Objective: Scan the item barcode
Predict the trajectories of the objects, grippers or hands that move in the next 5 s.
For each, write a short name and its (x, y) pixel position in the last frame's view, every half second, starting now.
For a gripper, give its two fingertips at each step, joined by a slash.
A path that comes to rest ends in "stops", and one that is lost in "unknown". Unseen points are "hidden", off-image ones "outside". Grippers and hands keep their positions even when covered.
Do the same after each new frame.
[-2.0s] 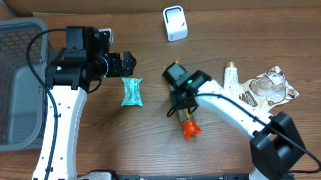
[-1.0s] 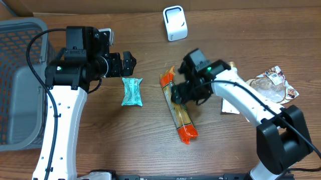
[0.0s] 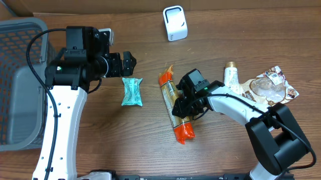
spaghetti pack with orange ends: (176, 106) (173, 107) (176, 76) (174, 58) (172, 41) (179, 33) (187, 28) (195, 22) (191, 27) (185, 35) (227, 49)
robot's right gripper: (175, 116)/(182, 115) (172, 115)/(174, 115) (174, 90)/(175, 90) (175, 88)/(176, 86) (172, 56)/(174, 56) (191, 28)/(194, 27) (202, 21)/(204, 19) (202, 26)/(204, 24) (202, 26)/(203, 24) (194, 41)/(196, 39) (217, 59)/(220, 58)

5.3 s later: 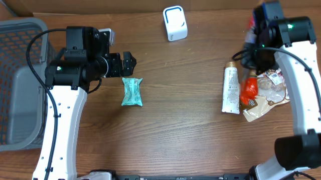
spaghetti pack with orange ends: (252, 57) (262, 96) (270, 96) stops
teal packet: (132, 92) (132, 92) (132, 92) (132, 92) (132, 92) (133, 93) (139, 94) (149, 97) (159, 99) (162, 99) (166, 99)
robot's right gripper: (252, 69)/(256, 69) (261, 93)/(276, 98) (257, 66)/(274, 74) (173, 54)/(188, 56) (139, 88)/(151, 88) (136, 100)/(142, 100) (159, 106)/(160, 106) (185, 88)/(187, 87) (158, 88)/(158, 88) (163, 91)/(163, 91) (157, 93)/(171, 91)

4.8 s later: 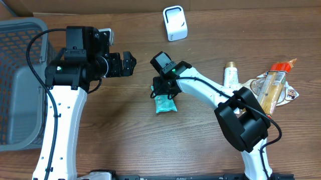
teal packet: (164, 98) (168, 99) (169, 98) (169, 98) (167, 96) (167, 96) (169, 91) (173, 86) (186, 77) (194, 77) (197, 78)
robot's right gripper: (160, 92)/(168, 91) (162, 93)/(177, 90) (146, 96)/(161, 92) (158, 111)/(173, 106) (175, 89)/(192, 88) (174, 101)/(187, 103) (171, 97)/(178, 100) (174, 99)/(174, 99) (196, 78)/(196, 78) (204, 80)/(204, 80) (207, 81)/(207, 81)

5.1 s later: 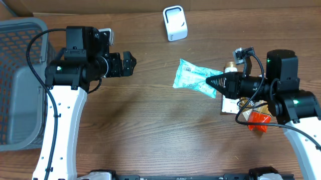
teal packet: (198, 78) (194, 48) (191, 18) (188, 9) (186, 14) (183, 19) (212, 35) (252, 80) (249, 102) (245, 104) (245, 105)
robot's right gripper: (208, 82)/(208, 82) (221, 39)/(221, 39) (196, 5)/(196, 5) (192, 11)/(192, 11) (187, 12)/(187, 12) (186, 18)/(186, 18) (229, 44)/(229, 44) (263, 80)/(263, 80) (253, 94)/(266, 107) (249, 87)/(271, 106) (253, 101)/(279, 114)

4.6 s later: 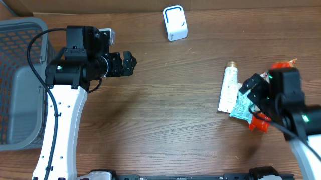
robot's left gripper: (107, 64)/(133, 61) (107, 64)/(133, 61) (107, 64)/(133, 61) (107, 64)/(133, 61) (107, 64)/(133, 61) (107, 64)/(133, 61) (107, 64)/(133, 61) (107, 65)/(133, 62) (93, 50)/(125, 57) (100, 96)/(128, 103) (102, 104)/(129, 111)
robot's right gripper: (246, 87)/(270, 104) (254, 103)/(280, 116) (256, 100)/(283, 112) (255, 88)/(283, 91) (242, 96)/(267, 97) (239, 100)/(264, 102) stops

